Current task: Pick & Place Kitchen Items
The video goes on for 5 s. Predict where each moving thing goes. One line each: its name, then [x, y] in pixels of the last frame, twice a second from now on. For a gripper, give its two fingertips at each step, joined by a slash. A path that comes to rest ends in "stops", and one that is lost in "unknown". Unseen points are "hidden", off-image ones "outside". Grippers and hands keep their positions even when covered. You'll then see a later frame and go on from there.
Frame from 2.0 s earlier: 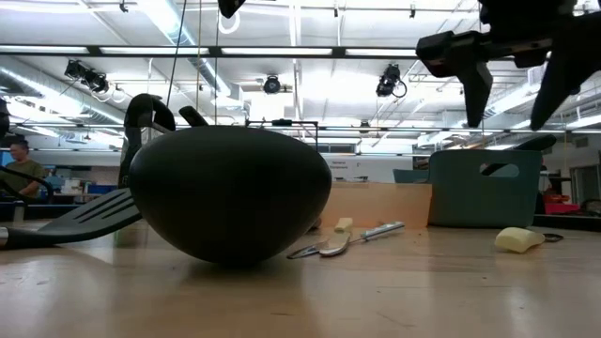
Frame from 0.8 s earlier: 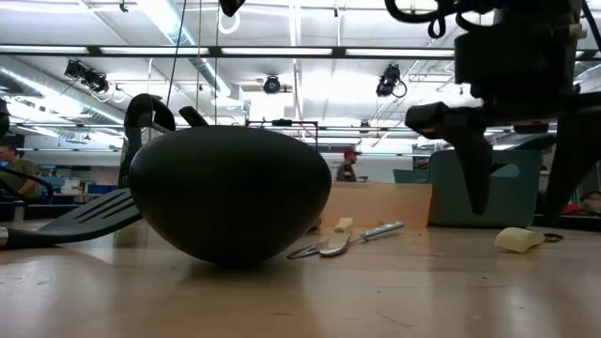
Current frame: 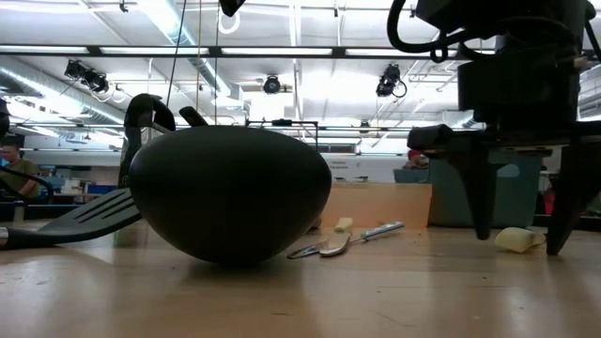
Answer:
cream-handled utensil: [530, 239] [536, 240] [541, 240] [545, 236] [554, 230] [542, 211] [500, 168] [456, 136] [421, 115] [396, 107] [391, 115]
robot's right gripper: [566, 263]/[494, 250] [567, 259]/[523, 253] [565, 258]/[529, 254] [565, 257]/[529, 254] [574, 242]/[537, 240] [561, 225]/[526, 224] [477, 146]/[451, 149] [414, 115]/[398, 121] [367, 84]/[358, 91] [330, 77]/[328, 84] [329, 98]/[331, 103]

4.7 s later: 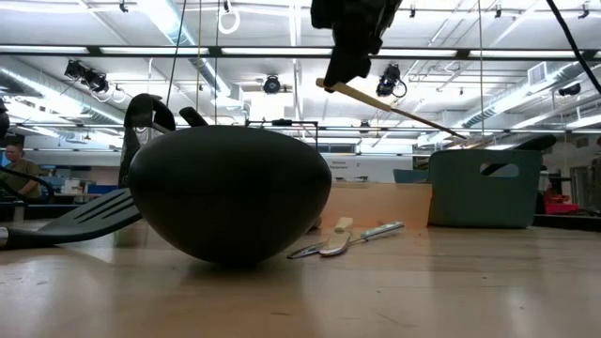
cream-handled utensil: [389, 108] [392, 120] [393, 124] [378, 120] [377, 136] [375, 159] [373, 177] [372, 185] [368, 212] stops
robot's right gripper: [327, 85]/[328, 91] [332, 106]/[336, 111] [336, 112]/[341, 117] [326, 105]/[332, 111] [332, 123]/[338, 128] [333, 147]/[339, 151] [333, 168]/[339, 171] [332, 168]/[340, 171] [329, 166]/[342, 172] [325, 131]/[336, 137] [311, 112]/[320, 119]

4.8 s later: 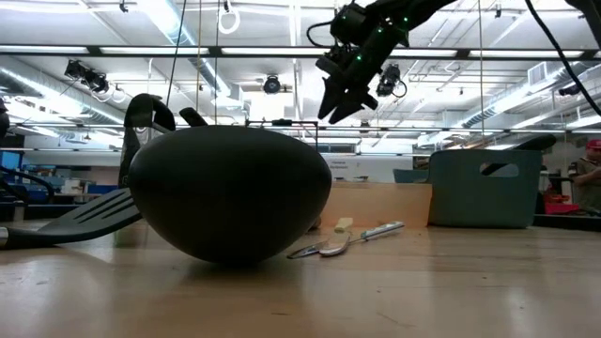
robot's right gripper: [319, 117]/[328, 123] [303, 101]/[309, 109] [303, 85]/[305, 96] [322, 74]/[319, 86] [370, 76]/[357, 87] [413, 115]/[393, 121] [408, 112]/[385, 116] [409, 139]/[382, 142] [406, 177]/[378, 177] [410, 209]/[381, 205] [413, 219]/[384, 214]

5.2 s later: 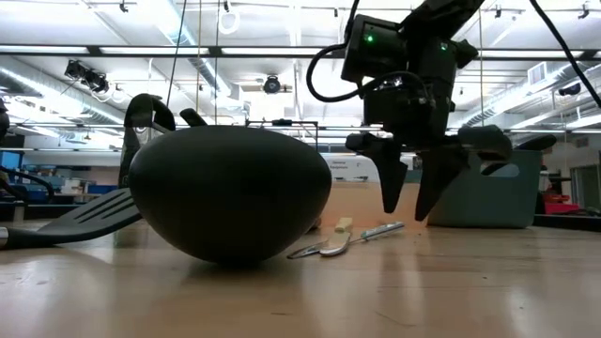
silver metal spoon: [349, 240] [349, 240] [349, 240] [349, 240] [348, 240] [346, 240] [341, 237] [341, 230] [350, 216] [363, 199] [375, 181]
cream-handled metal cutlery: [339, 237] [339, 237] [339, 237] [339, 237] [338, 237] [336, 237] [331, 237] [316, 235] [300, 233] stops
black ladle: [230, 194] [230, 194] [230, 194] [230, 194] [230, 194] [230, 194] [230, 194] [231, 194] [224, 194] [204, 193] [183, 193]
robot's right gripper: [417, 219]/[388, 214] [408, 207]/[384, 205] [407, 213]/[379, 210] [411, 229]/[380, 224] [413, 237]/[386, 233] [410, 240]/[393, 237] [409, 240]/[397, 239] [401, 217]/[391, 216] [428, 214]/[417, 214] [434, 205]/[424, 206] [436, 178]/[426, 179]

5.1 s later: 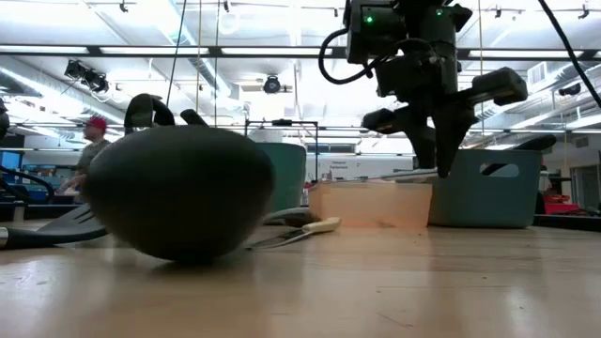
silver metal spoon: [377, 177] [367, 158] [356, 139] [346, 119] [352, 132] [359, 144] [366, 157] [360, 140] [357, 122] [353, 133] [359, 162]
black ladle: [179, 192] [184, 193] [189, 193] [193, 193] [188, 193] [189, 193] [191, 193] [186, 193] stops
robot's right gripper: [440, 177]/[430, 178] [434, 170]/[425, 171] [411, 133]/[405, 135] [397, 131]/[395, 133] [399, 139]/[400, 141] [401, 141]/[404, 143] [405, 161]/[409, 162] [391, 145]/[395, 148] [381, 118]/[385, 120] [384, 134]/[388, 136] [384, 160]/[388, 162]

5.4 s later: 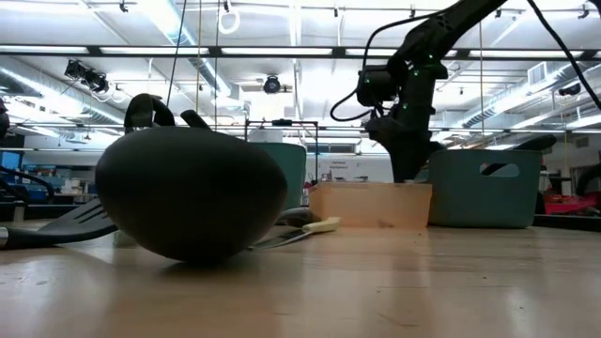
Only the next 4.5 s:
silver metal spoon: [370, 188] [366, 212] stops
robot's right gripper: [397, 186]/[402, 188] [387, 184]/[395, 187] [368, 145]/[377, 152] [360, 90]/[363, 100] [362, 70]/[365, 80] [361, 58]/[361, 70] [356, 93]/[348, 102] [349, 101]/[336, 109] [347, 103]/[325, 108] [354, 173]/[325, 173]

